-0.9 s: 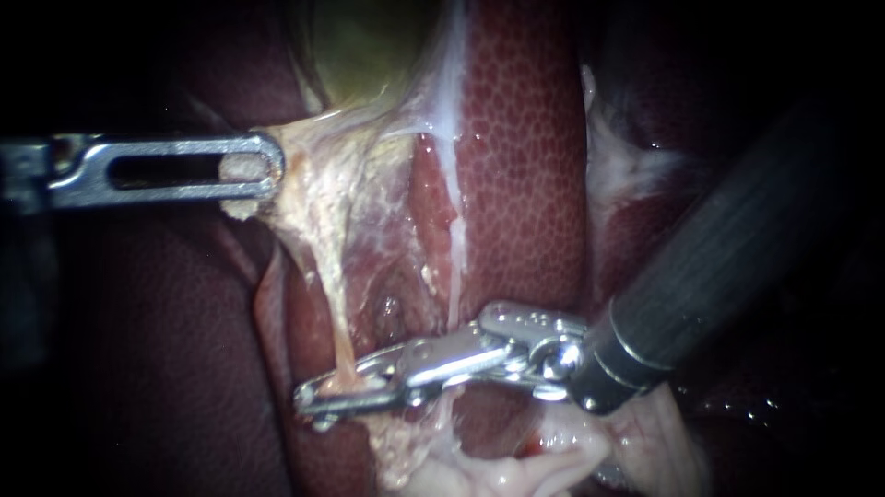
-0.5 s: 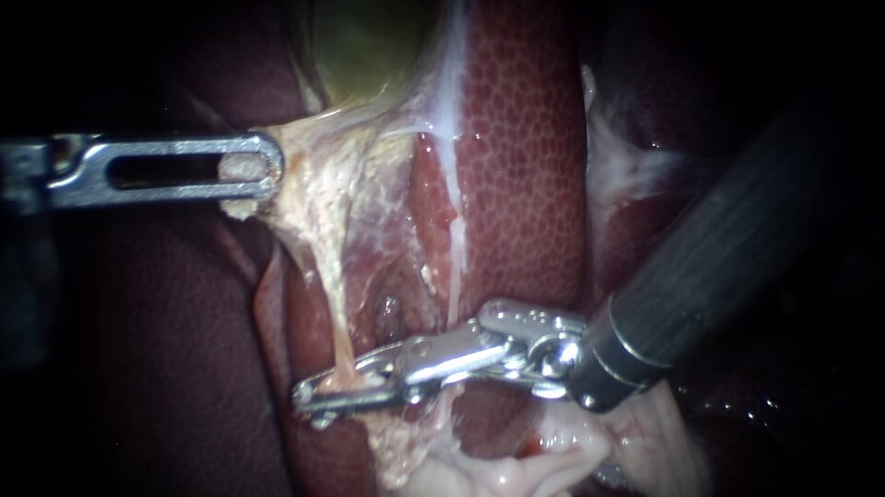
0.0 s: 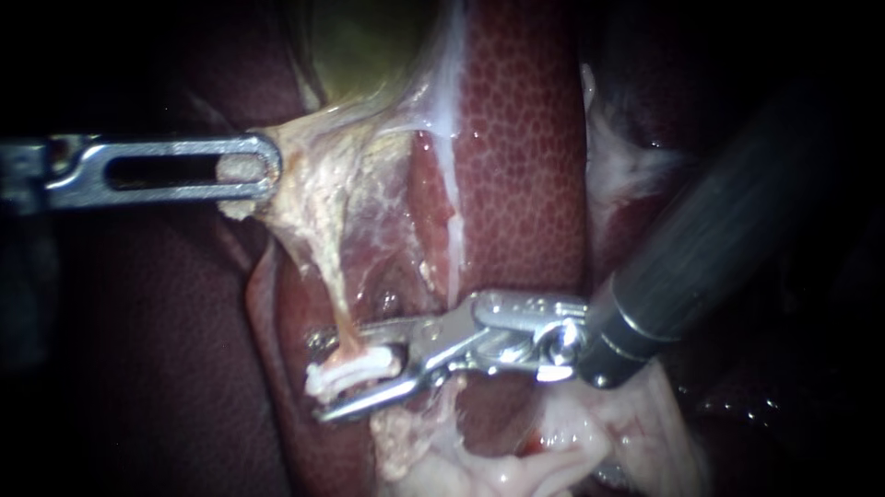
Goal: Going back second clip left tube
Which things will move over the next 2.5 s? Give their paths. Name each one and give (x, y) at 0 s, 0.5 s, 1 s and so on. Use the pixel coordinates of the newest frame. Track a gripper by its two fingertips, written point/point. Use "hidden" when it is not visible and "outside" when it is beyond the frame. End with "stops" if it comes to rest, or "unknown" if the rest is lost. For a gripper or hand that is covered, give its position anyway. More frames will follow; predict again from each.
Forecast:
white surgical clip: (351, 374) (353, 378) (354, 378) (369, 377) (384, 376) (400, 374)
gallbladder with pale duct: (339, 144) (339, 144) (339, 144) (352, 140) (366, 136) (379, 133)
left gripper: (279, 160)/(274, 173) (278, 160)/(272, 173) (279, 160)/(274, 173) (314, 171)/(308, 183) (348, 181)/(343, 193) (383, 192)/(378, 203)
right gripper: (306, 340)/(318, 416) (387, 298)/(411, 373) (510, 246)/(528, 334) (518, 245)/(537, 335) (526, 245)/(546, 336) (534, 244)/(555, 337)

